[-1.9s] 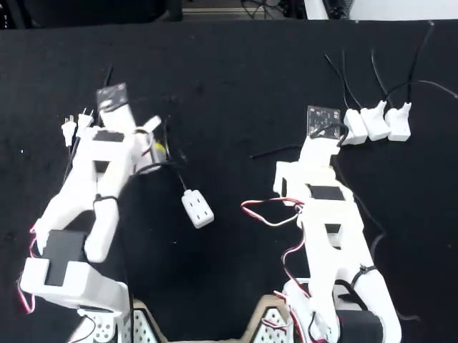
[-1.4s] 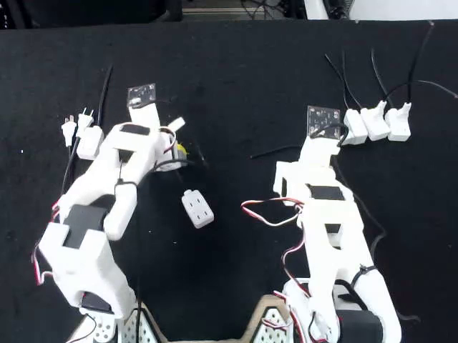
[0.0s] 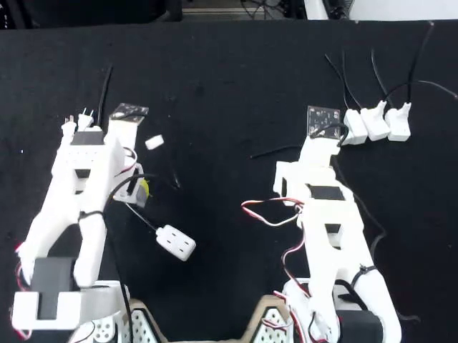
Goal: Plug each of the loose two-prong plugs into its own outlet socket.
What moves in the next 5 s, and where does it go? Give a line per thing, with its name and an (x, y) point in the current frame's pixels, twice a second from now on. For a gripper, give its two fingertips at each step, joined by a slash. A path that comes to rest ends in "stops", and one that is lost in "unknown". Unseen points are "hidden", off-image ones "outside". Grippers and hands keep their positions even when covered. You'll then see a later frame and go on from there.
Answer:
white outlet socket with black cord: (175, 242) (177, 242) (187, 230) (206, 191) (208, 187) stops
white two-prong plug with straight cord: (69, 131) (69, 131) (69, 131) (69, 131) (69, 131) hidden (69, 131) (68, 131) (71, 133) (91, 138) (111, 147)
white two-prong plug with curved cord: (84, 122) (84, 122) (84, 122) (84, 122) (84, 122) hidden (84, 122) (83, 125) (84, 131) (104, 139) (125, 149)
left gripper: (130, 195)/(142, 199) (139, 223)/(148, 228) (168, 225)/(175, 231) (180, 189)/(189, 198) (169, 179)/(188, 186) (86, 156)/(107, 158) (57, 151)/(76, 157) (62, 146)/(75, 152) (66, 146)/(74, 149) (84, 149)/(91, 153) (102, 157)/(109, 162)
right gripper: (294, 178)/(306, 179) (296, 178)/(307, 178) (303, 176)/(315, 178) stops

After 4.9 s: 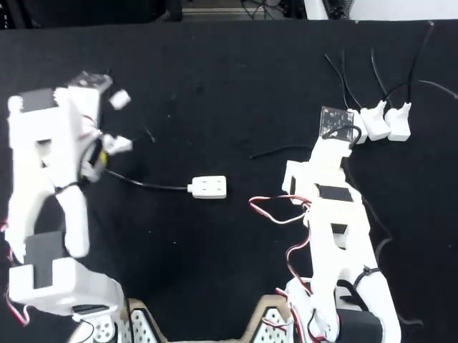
white two-prong plug with straight cord: (107, 142) (126, 164) hidden hidden hidden hidden hidden (108, 166) stops
white two-prong plug with curved cord: (121, 145) (140, 166) (141, 165) (133, 161) (126, 151) (136, 144) hidden hidden hidden hidden hidden
left gripper: (97, 152)/(105, 156) (119, 179)/(127, 183) (124, 173)/(133, 178) (122, 168)/(131, 171) (117, 163)/(126, 166) (134, 164)/(143, 168) (168, 191)/(176, 196) (183, 215)/(191, 222) (179, 215)/(192, 223) (143, 210)/(159, 212) (107, 205)/(126, 202)
right gripper: (302, 176)/(313, 178) (302, 176)/(313, 178) (302, 176)/(313, 178) (302, 176)/(313, 178) (302, 176)/(313, 178) (302, 176)/(313, 178) (302, 175)/(313, 177) (302, 175)/(313, 177) (295, 179)/(306, 180) (262, 201)/(270, 194) (229, 222)/(234, 209)

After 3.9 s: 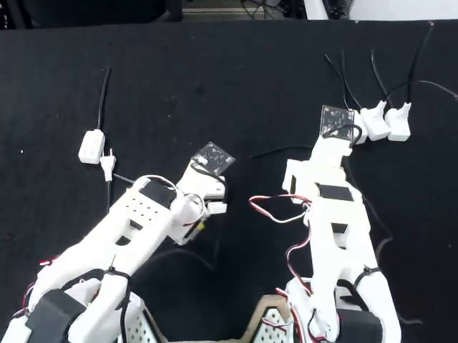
white two-prong plug with curved cord: hidden hidden hidden hidden hidden hidden (195, 222) (192, 222) (191, 223) (187, 224) (177, 226)
left gripper: (186, 217)/(198, 225) (150, 211)/(165, 214) (114, 206)/(132, 204) (79, 201)/(99, 193) (76, 199)/(95, 190) (74, 199)/(94, 189) (74, 199)/(94, 189) (74, 199)/(94, 189) (74, 199)/(94, 189) (68, 202)/(86, 191) (57, 205)/(75, 193)
right gripper: (302, 175)/(313, 177) (269, 196)/(277, 192) (236, 217)/(241, 206) (203, 239)/(205, 220) (191, 233)/(194, 215) (185, 228)/(190, 213) (195, 209)/(207, 196) (188, 224)/(198, 212) (200, 215)/(211, 203) (183, 223)/(196, 211) (170, 225)/(183, 221)

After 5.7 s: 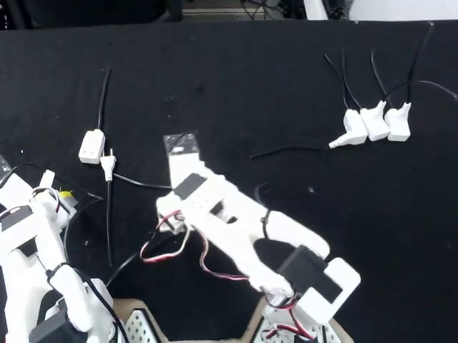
white two-prong plug with curved cord: (170, 222) (191, 218) (198, 218) (185, 224) (205, 217) (225, 210) (252, 202) (289, 191) (299, 190) (300, 189) (301, 187)
right gripper: (167, 217)/(177, 222) (188, 212)/(197, 218) (195, 213)/(204, 218) (181, 219)/(190, 224) (201, 212)/(210, 217) (220, 206)/(229, 210) (247, 198)/(256, 202) (284, 188)/(294, 191) (293, 188)/(303, 190) (294, 186)/(304, 189) (295, 184)/(306, 187)

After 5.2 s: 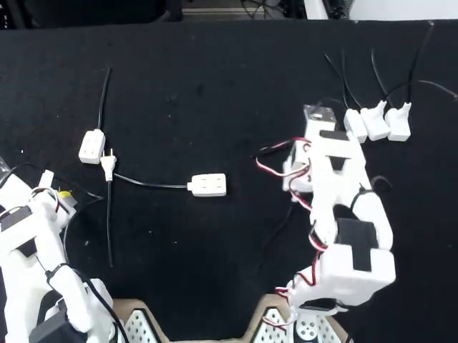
white two-prong plug with curved cord: (301, 186) hidden hidden hidden (242, 235) (243, 234) (244, 233) (242, 238) (238, 247) (243, 238) (250, 224)
left gripper: (55, 206)/(72, 193) (55, 206)/(72, 193) (55, 206)/(72, 193) (55, 206)/(72, 193) (55, 206)/(72, 193) (55, 206)/(72, 193) (63, 202)/(80, 189) (68, 199)/(86, 187) stops
right gripper: (296, 184)/(306, 186) (280, 199)/(288, 196) (264, 213)/(269, 206) (258, 233)/(262, 224) (250, 242)/(255, 233) (245, 240)/(251, 232) (245, 238)/(251, 230) (242, 243)/(249, 235) (238, 252)/(244, 244) (242, 243)/(249, 235) (249, 229)/(256, 222)

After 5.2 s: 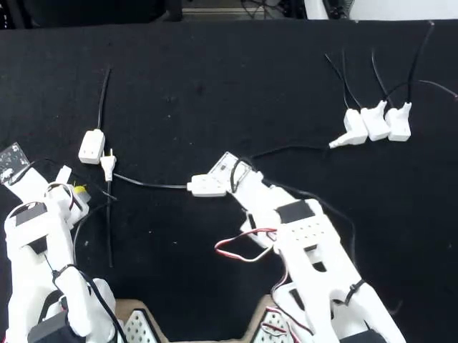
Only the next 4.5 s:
white two-prong plug with curved cord: (253, 218) (258, 206) (246, 221) (246, 230) (247, 236) (247, 231) (214, 207) (188, 199) (172, 204) (172, 204)
left gripper: (68, 199)/(86, 188) (68, 199)/(86, 188) (68, 199)/(86, 188) (68, 199)/(86, 188) (68, 199)/(86, 188) (68, 199)/(86, 188) (109, 183)/(131, 179) (145, 177)/(169, 178) (131, 166)/(160, 166) (138, 170)/(170, 168)
right gripper: (251, 224)/(258, 217) (255, 212)/(263, 205) (245, 227)/(251, 219) (246, 236)/(252, 228) (247, 242)/(253, 234) (246, 237)/(253, 229) (213, 212)/(220, 204) (188, 205)/(195, 197) (174, 210)/(180, 202) (175, 209)/(181, 202)

